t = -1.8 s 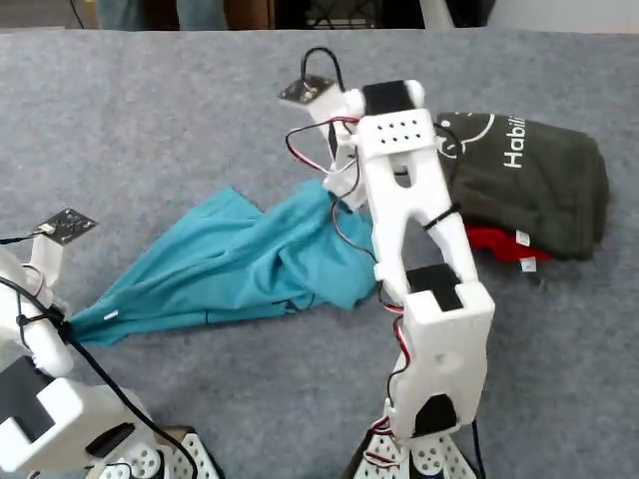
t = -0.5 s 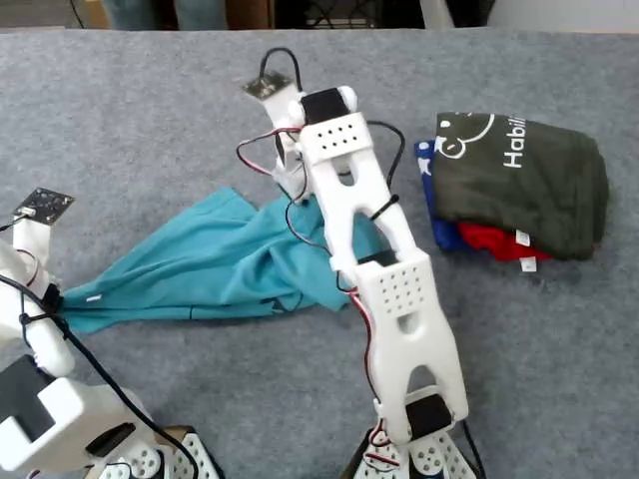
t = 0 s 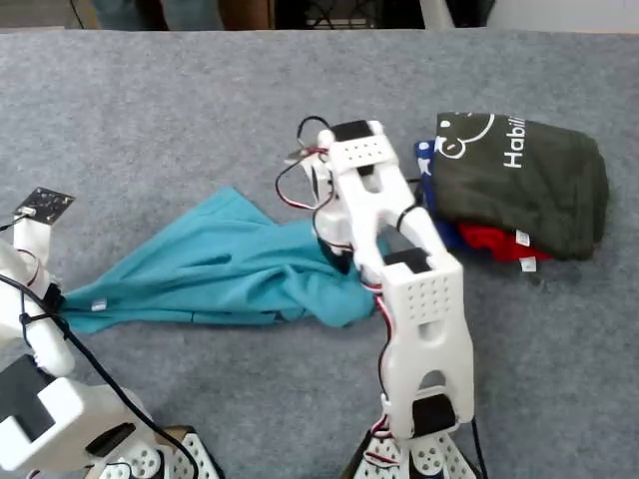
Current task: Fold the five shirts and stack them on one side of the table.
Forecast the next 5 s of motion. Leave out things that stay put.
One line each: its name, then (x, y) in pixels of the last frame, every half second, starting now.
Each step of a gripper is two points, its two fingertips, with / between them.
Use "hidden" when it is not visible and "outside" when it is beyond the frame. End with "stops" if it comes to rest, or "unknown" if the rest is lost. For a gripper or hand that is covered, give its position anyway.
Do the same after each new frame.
teal T-shirt: (234, 266) (238, 265) (240, 263) (240, 263) (244, 256) (250, 247) (244, 254) (240, 258) stops
right gripper: (344, 271)/(350, 268) (373, 246)/(391, 241) (316, 202)/(339, 201) (316, 227)/(328, 224) (315, 199)/(323, 197) (313, 159)/(319, 157) (357, 234)/(365, 231) (393, 290)/(404, 286) (374, 260)/(397, 252) (293, 199)/(319, 191) (283, 208)/(307, 198)

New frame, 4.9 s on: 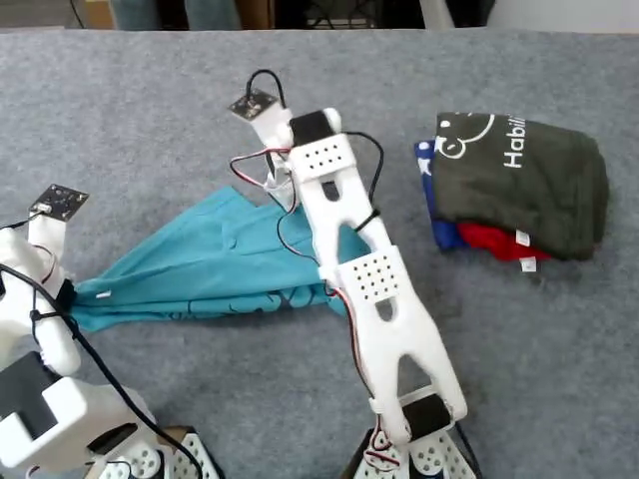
teal T-shirt: (240, 258) (240, 258) (246, 248) (244, 192) (252, 148) (240, 155) (206, 180) (196, 185) (211, 226) (210, 229) (207, 231)
left gripper: (74, 300)/(71, 305) (74, 300)/(71, 305) (86, 283)/(83, 289) (60, 215)/(58, 222) outside outside (28, 135)/(25, 141) (26, 123)/(23, 129) (81, 222)/(78, 228) (82, 273)/(78, 277) (77, 289)/(73, 293)
right gripper: (281, 208)/(308, 198) (293, 208)/(305, 202) (296, 166)/(303, 163) (337, 67)/(346, 64) outside outside (318, 8)/(326, 5) outside (320, 159)/(327, 156) (334, 218)/(340, 215) (339, 256)/(345, 253)

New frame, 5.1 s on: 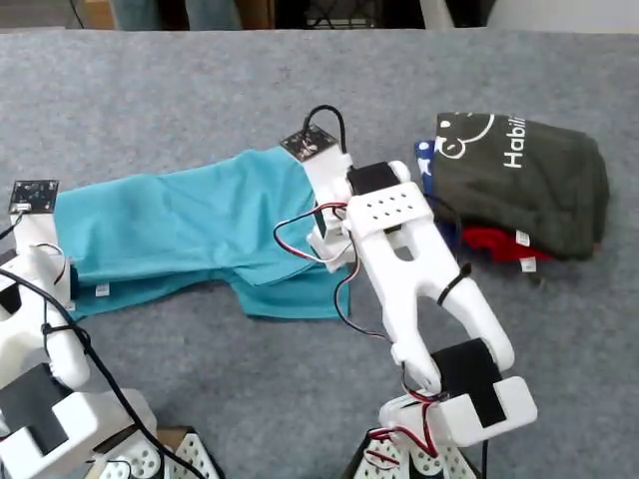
teal T-shirt: (207, 232) (207, 232) (206, 233) (202, 234) (200, 238) (200, 238) (203, 236) (203, 236) (203, 236) (192, 239) (192, 239)
left gripper: (76, 290)/(72, 294) (71, 294)/(67, 298) (70, 295)/(66, 299) (96, 292)/(64, 298) (58, 284)/(26, 291) (77, 245)/(57, 253) (74, 222)/(65, 231) (63, 228)/(53, 237) (83, 242)/(72, 252) (56, 278)/(47, 286) (74, 309)/(66, 317)
right gripper: (339, 262)/(345, 259) (339, 270)/(345, 267) (327, 293)/(333, 290) (329, 307)/(349, 303) (321, 239)/(350, 241) (318, 208)/(335, 207) (329, 188)/(338, 185) (334, 177)/(343, 174) (336, 143)/(346, 140) (342, 140)/(353, 136) (335, 234)/(348, 228)

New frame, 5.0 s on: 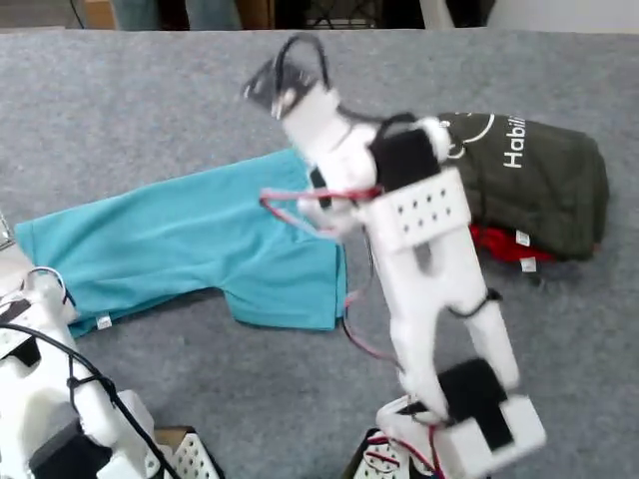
teal T-shirt: (192, 239) (192, 239) (192, 239) (191, 239) (190, 238) (188, 237) (182, 236) (177, 236) stops
left gripper: (74, 309)/(66, 317) (73, 310)/(65, 318) (73, 310)/(65, 318) (73, 310)/(65, 318) (73, 310)/(65, 318) (73, 310)/(65, 318) (73, 310)/(65, 318) (73, 310)/(65, 318) (73, 310)/(65, 318) (67, 303)/(56, 313) (54, 286)/(35, 299)
right gripper: (335, 234)/(348, 228) (334, 298)/(349, 290) (316, 351)/(329, 332) (299, 355)/(307, 334) (289, 330)/(294, 317) (279, 300)/(281, 292) (266, 262)/(268, 254) (254, 224)/(256, 216) (250, 207)/(256, 192) (256, 204)/(266, 188) (277, 223)/(291, 210)

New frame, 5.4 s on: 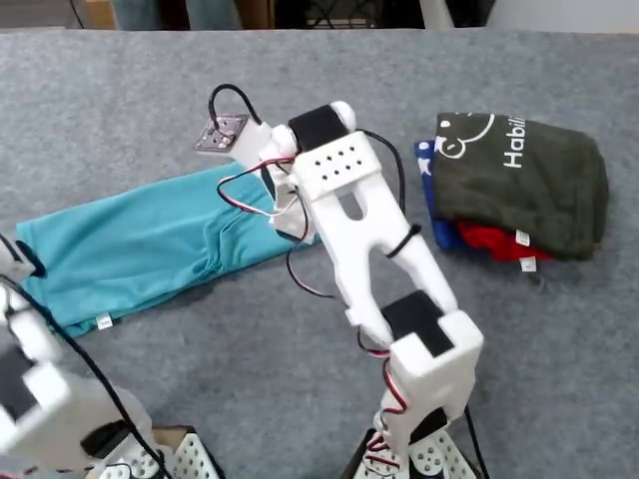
teal T-shirt: (175, 234) (176, 234) (177, 234) (192, 229) (208, 224) (234, 218) (243, 213) (251, 211) (259, 208) (261, 208) (252, 207)
left gripper: (43, 272)/(18, 287) (54, 272)/(35, 282) (66, 272)/(53, 276) (104, 245)/(94, 248) (142, 217)/(135, 220) (227, 190)/(222, 193) (273, 182)/(268, 184) (302, 177)/(294, 179) (291, 136)/(263, 150) (218, 178)/(199, 182) (180, 190)/(167, 190)
right gripper: (294, 238)/(310, 229) (298, 238)/(316, 229) (302, 238)/(321, 229) (396, 214)/(417, 205) (490, 189)/(512, 182) (547, 174)/(569, 168) (544, 170)/(566, 164) (543, 170)/(565, 164) (540, 171)/(562, 165) (365, 201)/(385, 195) (319, 235)/(334, 228)

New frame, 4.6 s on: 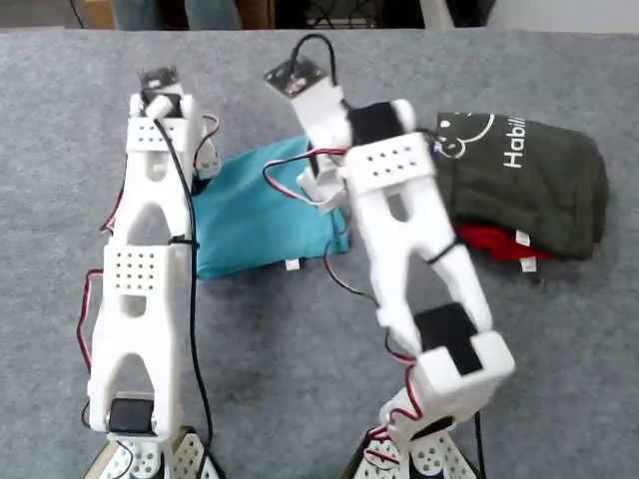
teal T-shirt: (262, 208) (250, 207) (239, 204) (240, 203) (242, 203) (242, 203) (242, 203) (242, 203) (241, 203) (236, 200) (232, 196)
left gripper: (201, 191)/(186, 192) (175, 190)/(162, 190) (146, 176)/(132, 178) (146, 181)/(133, 183) (144, 190)/(132, 192) (131, 190)/(121, 192) stops
right gripper: (321, 209)/(341, 203) (318, 242)/(332, 235) (315, 199)/(329, 194) (305, 162)/(320, 157) (307, 172)/(321, 167) (313, 174)/(328, 169) (287, 212)/(299, 188) (277, 230)/(291, 198) (273, 230)/(285, 208) (273, 212)/(281, 205) (277, 195)/(284, 189)

